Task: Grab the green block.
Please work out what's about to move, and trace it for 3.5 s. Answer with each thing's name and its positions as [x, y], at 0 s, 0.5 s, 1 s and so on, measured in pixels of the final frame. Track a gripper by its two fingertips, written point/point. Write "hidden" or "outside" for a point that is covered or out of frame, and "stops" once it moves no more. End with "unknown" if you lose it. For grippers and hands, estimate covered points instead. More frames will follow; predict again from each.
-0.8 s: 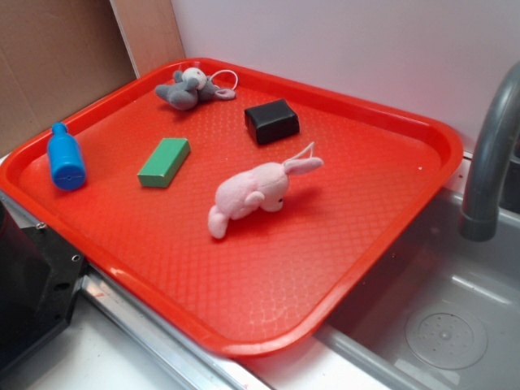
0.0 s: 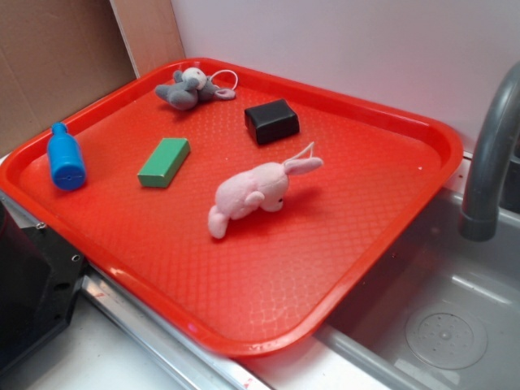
robot's right gripper: outside [82, 4]/[156, 1] [95, 26]/[166, 24] [105, 6]/[169, 1] [109, 106]/[170, 109] [119, 144]/[176, 151] [132, 155]/[186, 161] [135, 161]/[173, 164]

